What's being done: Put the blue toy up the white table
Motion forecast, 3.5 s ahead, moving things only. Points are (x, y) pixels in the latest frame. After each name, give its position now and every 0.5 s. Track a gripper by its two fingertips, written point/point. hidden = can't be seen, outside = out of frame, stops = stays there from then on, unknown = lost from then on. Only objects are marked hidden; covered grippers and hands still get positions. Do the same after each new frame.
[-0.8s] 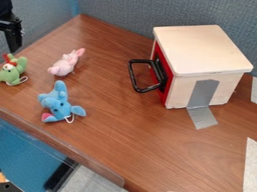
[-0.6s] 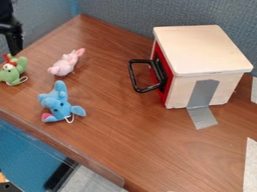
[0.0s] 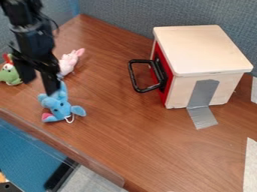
blue plush elephant: (59, 104) (57, 105) (67, 89) (102, 53) (148, 32) (180, 22) (183, 34) (181, 34)
black robot gripper: (51, 94)/(28, 82) (55, 110)/(35, 98) (67, 102)/(53, 92) (97, 62)/(88, 56) (143, 42)/(134, 37) (173, 31)/(165, 27) (179, 38)/(164, 32) (177, 30)/(155, 19)

